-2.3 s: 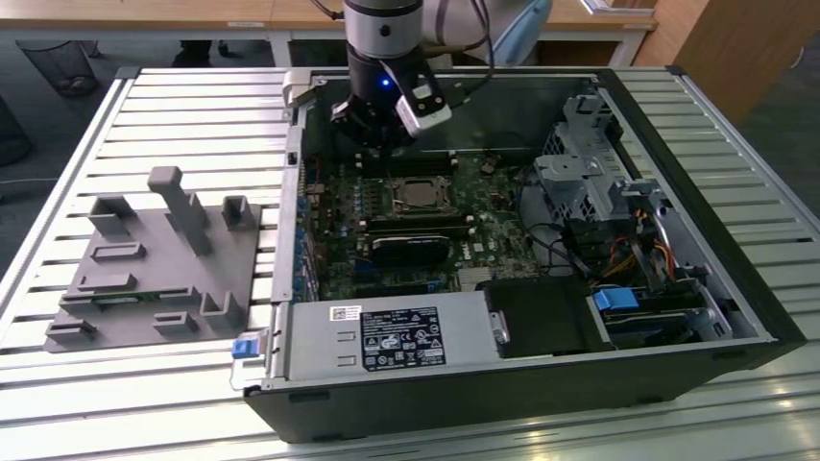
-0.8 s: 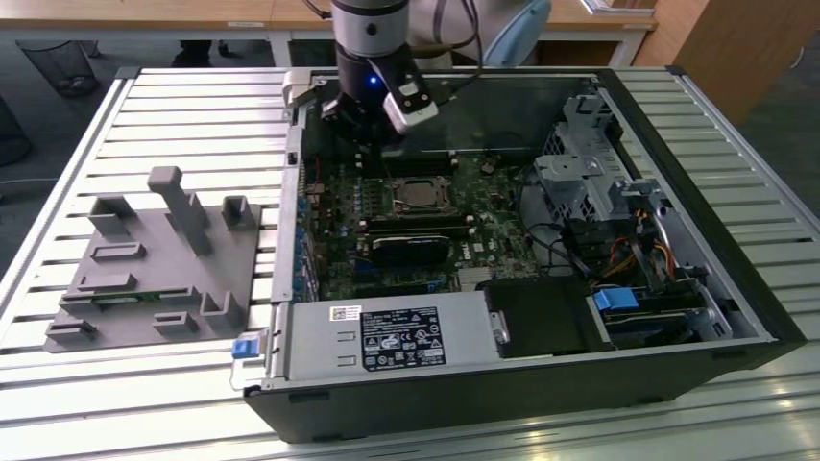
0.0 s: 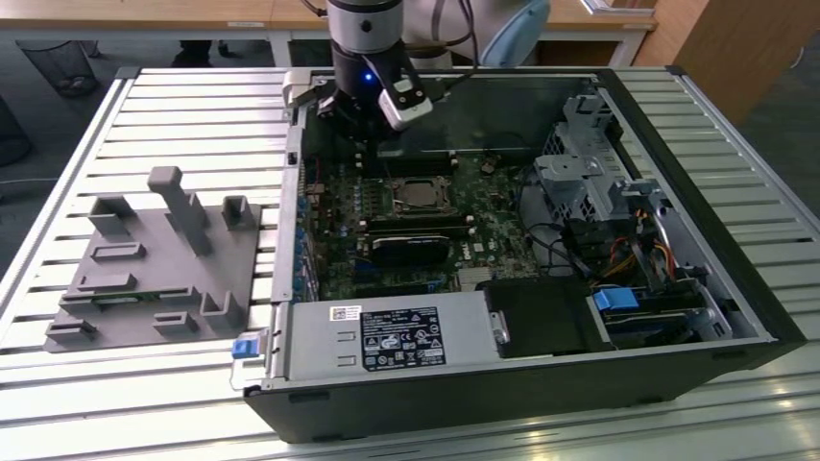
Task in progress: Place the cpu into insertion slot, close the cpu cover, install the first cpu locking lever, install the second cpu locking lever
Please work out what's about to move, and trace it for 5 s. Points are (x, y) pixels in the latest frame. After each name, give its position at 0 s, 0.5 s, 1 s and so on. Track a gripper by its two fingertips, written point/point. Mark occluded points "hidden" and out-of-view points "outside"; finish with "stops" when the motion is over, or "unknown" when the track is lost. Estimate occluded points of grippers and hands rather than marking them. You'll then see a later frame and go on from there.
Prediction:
first metal CPU locking lever: (387, 164) (387, 164) (387, 164) (387, 164) (391, 164) (397, 165) (404, 166) stops
gripper: (375, 171)/(374, 171) (373, 168)/(372, 168) (373, 166)/(372, 166) (375, 166)/(375, 166) (383, 165)/(382, 165) (396, 165)/(395, 165) (406, 165)/(406, 165) (406, 164)/(406, 164) (408, 166)/(407, 166) (414, 168)/(413, 168) (414, 169)/(414, 169)

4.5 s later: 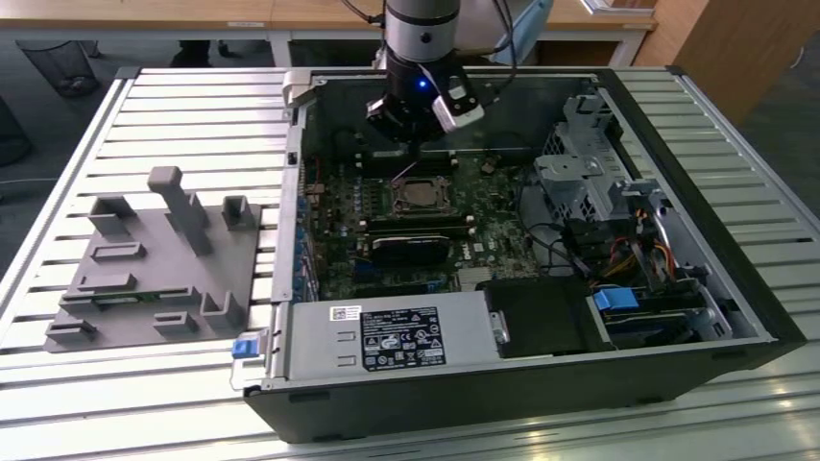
gripper: (414, 168)/(413, 168) (414, 169)/(414, 169) (417, 168)/(416, 168) (421, 168)/(420, 168) (422, 170)/(422, 170) (424, 172)/(424, 172) (426, 174)/(426, 174) (428, 176)/(428, 176) stops

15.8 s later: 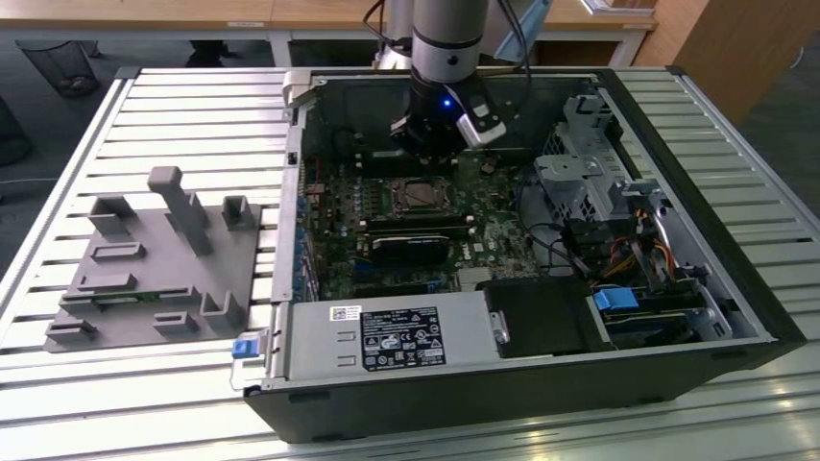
gripper: (432, 181)/(432, 181) (432, 183)/(432, 183) (433, 183)/(432, 183) (433, 179)/(433, 179) (434, 177)/(433, 177) (435, 182)/(434, 182) (436, 188)/(436, 188) (437, 189)/(436, 189) (437, 189)/(437, 189) (438, 195)/(438, 195) (438, 199)/(438, 199)

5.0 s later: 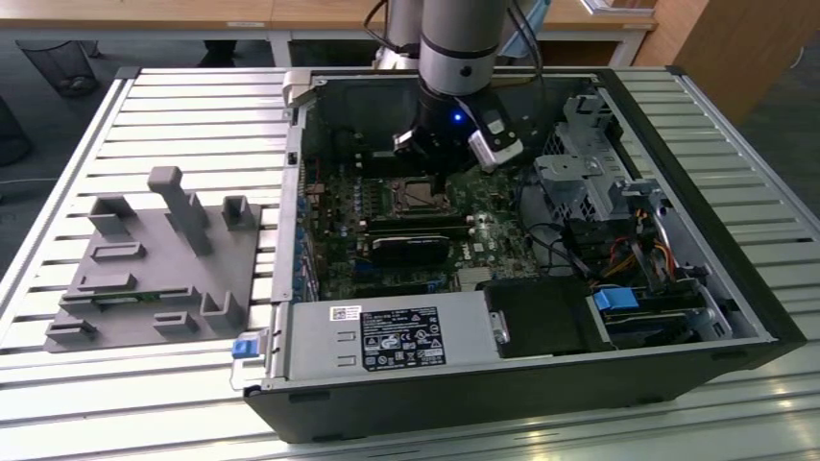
gripper: (438, 199)/(438, 199) (439, 203)/(439, 203) (440, 206)/(439, 206) (440, 206)/(439, 206) (438, 210)/(438, 210) (429, 211)/(429, 211) (420, 212)/(419, 212) (416, 215)/(416, 215) (415, 217)/(415, 217) (413, 218)/(413, 218) (409, 220)/(409, 220)

